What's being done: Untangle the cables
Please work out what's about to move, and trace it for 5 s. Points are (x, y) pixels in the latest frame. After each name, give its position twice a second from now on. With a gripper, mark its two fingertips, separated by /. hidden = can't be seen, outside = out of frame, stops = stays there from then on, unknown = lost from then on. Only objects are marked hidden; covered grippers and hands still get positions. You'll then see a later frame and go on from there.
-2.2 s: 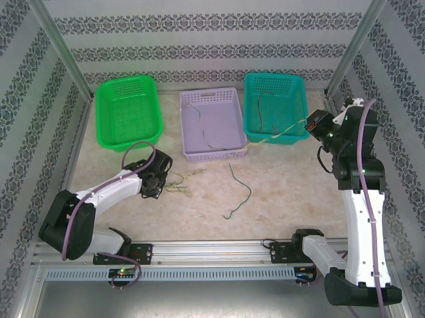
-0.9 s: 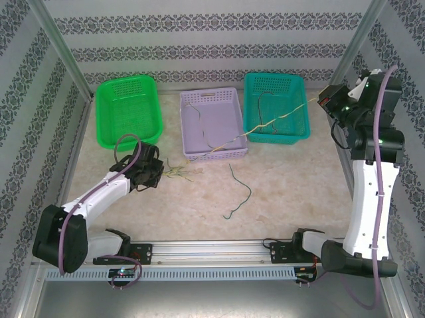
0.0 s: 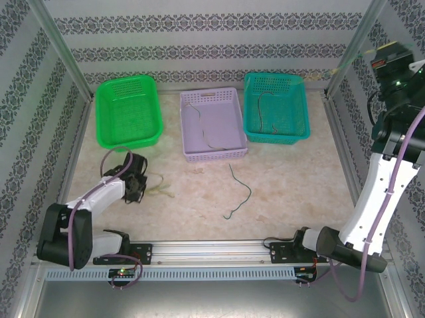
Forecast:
yellow-green cable: (312, 77) (274, 91) (259, 113) (231, 111) (220, 129) (219, 129) (219, 125) (222, 134) (234, 139) (233, 146) (232, 154)
yellow-green cable: (154, 191) (155, 189) (163, 185) stops
yellow-green cable: (153, 184) (156, 181) (167, 177) stops
robot's left gripper: (140, 190)/(141, 189) (145, 187)/(147, 183) (152, 173)/(159, 159) (153, 159)/(158, 141) (158, 154)/(157, 135) (163, 152)/(161, 132) (166, 150)/(165, 141) (161, 131)/(161, 130) (160, 112)/(160, 112) (175, 97)/(175, 97) (180, 97)/(180, 97)
robot's right gripper: (383, 47)/(384, 47) (337, 57)/(337, 58) (315, 58)/(315, 58) (286, 78)/(286, 78) (272, 86)/(272, 86) (267, 85)/(267, 86) (270, 85)/(270, 86) (281, 99)/(291, 110) (322, 79)/(342, 90) (216, 95)/(231, 91) (192, 122)/(194, 121)

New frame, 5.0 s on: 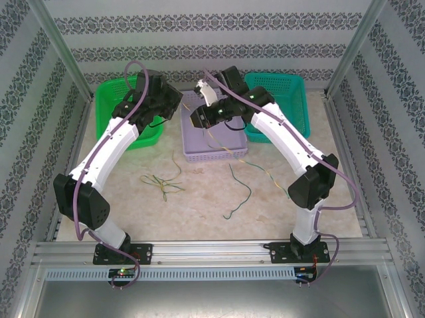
yellow-green cable: (232, 154) (228, 146) (226, 146) (225, 150) (227, 154) (235, 153) (238, 153) (224, 147) (218, 143) (223, 133) (225, 119)
robot's left gripper: (180, 97)/(180, 97) (165, 108)/(172, 91) (158, 112)/(159, 108) (153, 102)/(153, 101) (134, 100)/(143, 91) (145, 116)/(152, 103) (178, 127)/(182, 118) (183, 110)/(183, 110) (184, 101)/(184, 101) (180, 104)/(180, 104) (183, 122)/(183, 120)
robot's right gripper: (192, 122)/(194, 121) (200, 128)/(201, 128) (198, 130)/(198, 130) (194, 131)/(194, 130) (196, 142)/(196, 141) (205, 136)/(205, 136) (200, 130)/(201, 129) (202, 138)/(209, 131) (212, 145)/(216, 143) (226, 123)/(226, 123) (225, 103)/(225, 103)

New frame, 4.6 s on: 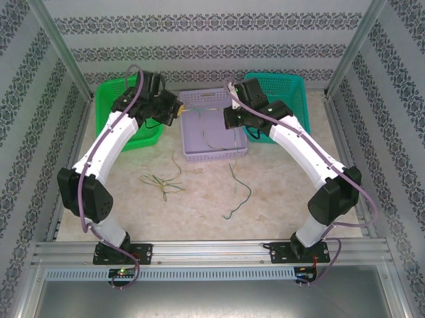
yellow-green cable: (224, 131) (225, 115) (225, 105) (224, 100) (221, 70) (218, 121) (218, 123) (218, 124) (218, 125) stops
robot's left gripper: (181, 108)/(181, 108) (181, 128)/(182, 118) (145, 115)/(149, 98) (146, 128)/(150, 116) (150, 127)/(153, 115) (150, 131)/(153, 120) (151, 131)/(155, 121) (187, 170)/(192, 163) (193, 181)/(196, 176) (188, 176)/(191, 171) (187, 176)/(190, 171)
robot's right gripper: (228, 116)/(229, 116) (226, 98)/(227, 98) (237, 82)/(237, 82) (236, 79)/(236, 79) (243, 60)/(244, 60) (235, 113)/(235, 113) (239, 115)/(239, 115) (240, 109)/(240, 109) (241, 120)/(241, 121) (239, 122)/(240, 122) (238, 123)/(238, 123)

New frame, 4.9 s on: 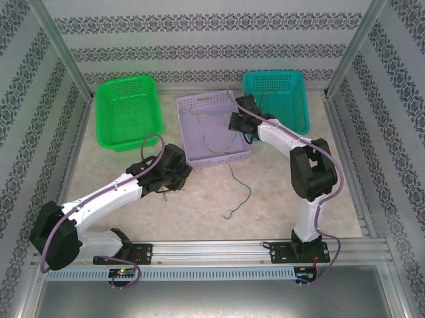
green cable: (240, 193) (240, 193) (240, 193) (240, 193) (239, 193) (240, 188) (242, 181) (244, 174) (240, 166) (229, 162) (217, 153)
robot's left gripper: (187, 176)/(190, 171) (185, 174)/(187, 170) (163, 166)/(166, 158) (164, 173)/(169, 165) (167, 175)/(172, 167) (169, 174)/(174, 167) (191, 158)/(197, 151) (222, 158)/(232, 143) (228, 156)/(239, 143) (226, 143)/(226, 143) (211, 131)/(211, 130)
robot's right gripper: (238, 122)/(238, 123) (233, 122)/(245, 123) (244, 111)/(256, 113) (245, 180)/(258, 180) (247, 192)/(254, 194) (252, 184)/(252, 184) (256, 164)/(256, 164) (256, 163)/(257, 163) (246, 154)/(247, 154) (233, 155)/(233, 155) (218, 162)/(228, 159)

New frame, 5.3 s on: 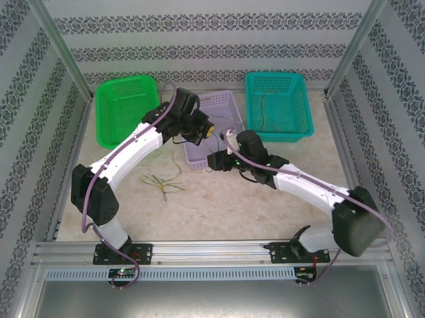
yellow-green cable: (163, 185) (163, 185) (163, 185) (163, 185) (163, 185) (163, 185) (163, 185) (161, 188) (163, 171) (169, 158) (171, 160)
yellow-green cable: (167, 177) (167, 177) (167, 177) (167, 177) (167, 177) (167, 177) (167, 177) (166, 177) (165, 166) (171, 154) (172, 172)
green cable: (214, 152) (199, 144) (193, 135) hidden hidden (141, 116) stops
robot's left gripper: (211, 130)/(212, 129) (197, 114)/(197, 114) (164, 95)/(164, 95) (129, 73)/(129, 73) (125, 98)/(138, 90) (112, 107)/(122, 96) (152, 198)/(163, 188) (162, 197)/(165, 194) (162, 172)/(162, 172) (167, 157)/(167, 157) (163, 158)/(163, 158)
robot's right gripper: (207, 158)/(216, 155) (192, 152)/(192, 151) (186, 168)/(194, 163) (212, 142)/(222, 140) (217, 148)/(228, 147) (225, 163)/(236, 160) (221, 177)/(232, 174) (222, 179)/(232, 176) (221, 177)/(232, 175) (202, 154)/(214, 153) (197, 163)/(208, 163)

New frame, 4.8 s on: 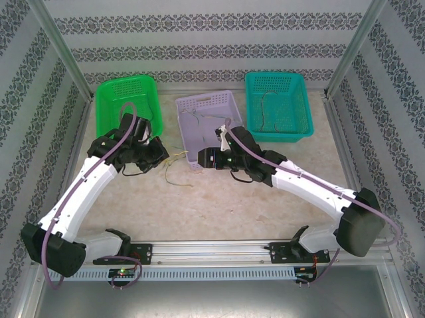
yellow-green cable: (171, 160) (171, 160) (179, 150) (186, 142) (192, 137) (189, 130) (179, 122) (187, 111) (195, 101) (200, 101) (206, 101)
robot's left gripper: (167, 158)/(167, 158) (167, 160)/(168, 160) (180, 158)/(180, 158) (187, 154)/(187, 154) (185, 151)/(185, 151) (175, 140)/(175, 139) (170, 94)/(170, 94) (178, 74)/(178, 74) (186, 67)/(186, 67) (188, 57)/(188, 57) (197, 62)/(197, 62)
robot's right gripper: (199, 157)/(210, 157) (197, 166)/(209, 165) (201, 147)/(212, 141) (195, 154)/(203, 152) (209, 146)/(210, 146) (221, 152)/(221, 152) (202, 181)/(202, 181) (198, 167)/(198, 166) (209, 158)/(220, 149) (225, 118)/(241, 111) (197, 111)/(205, 108)

